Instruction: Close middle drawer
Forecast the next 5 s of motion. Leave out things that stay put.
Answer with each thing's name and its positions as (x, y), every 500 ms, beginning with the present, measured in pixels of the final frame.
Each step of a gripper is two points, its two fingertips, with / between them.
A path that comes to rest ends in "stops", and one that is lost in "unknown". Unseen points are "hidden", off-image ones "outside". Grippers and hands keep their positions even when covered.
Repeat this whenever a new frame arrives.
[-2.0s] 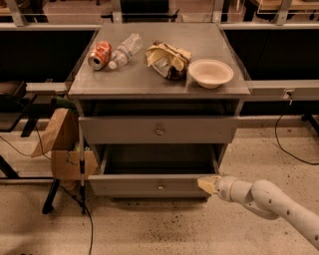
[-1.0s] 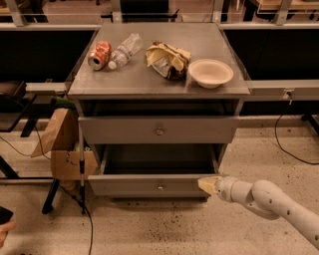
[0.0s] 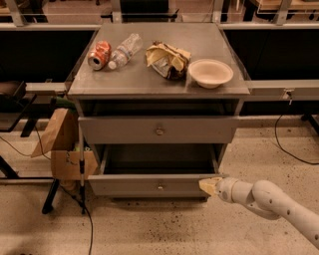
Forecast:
robot gripper: (200, 184)/(201, 181) (200, 184)/(201, 181) (198, 182)/(200, 179) (199, 182)/(200, 179) (200, 182)/(201, 179) (208, 187)/(209, 184) (221, 196)/(223, 193) (221, 192)/(223, 189) (220, 188)/(221, 185) stops

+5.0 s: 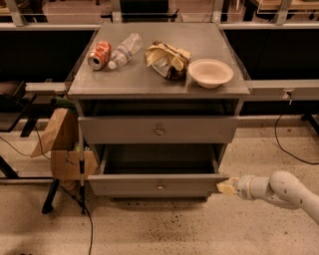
robot gripper: (217, 187)/(219, 184) (215, 187)/(217, 184) (214, 187)/(215, 184) (213, 187)/(215, 184) (213, 187)/(214, 184) (212, 187)/(213, 184) (211, 187)/(212, 184) (210, 187)/(211, 184) (209, 187)/(210, 184) (208, 187)/(210, 184) (202, 188)/(203, 185)

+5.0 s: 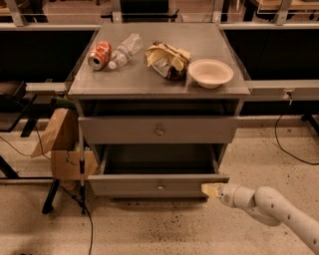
robot gripper: (202, 188)/(203, 185) (201, 191)/(202, 188) (196, 191)/(198, 188) (181, 191)/(182, 188) (169, 193)/(170, 190) (167, 191)/(168, 188) (164, 190)/(166, 187) (163, 189)/(165, 186) stops

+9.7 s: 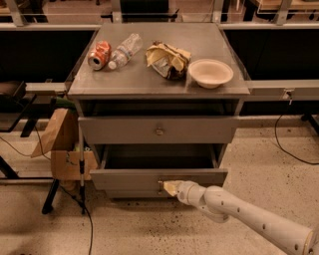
robot gripper: (163, 186)/(165, 183) (164, 186)/(165, 183) (164, 186)/(166, 183) (165, 188)/(166, 185) (165, 188)/(166, 185) (167, 188)/(168, 185) (171, 188)/(173, 185) (186, 188)/(188, 185) (225, 190)/(227, 187) (243, 196)/(245, 193) (240, 196)/(242, 193)

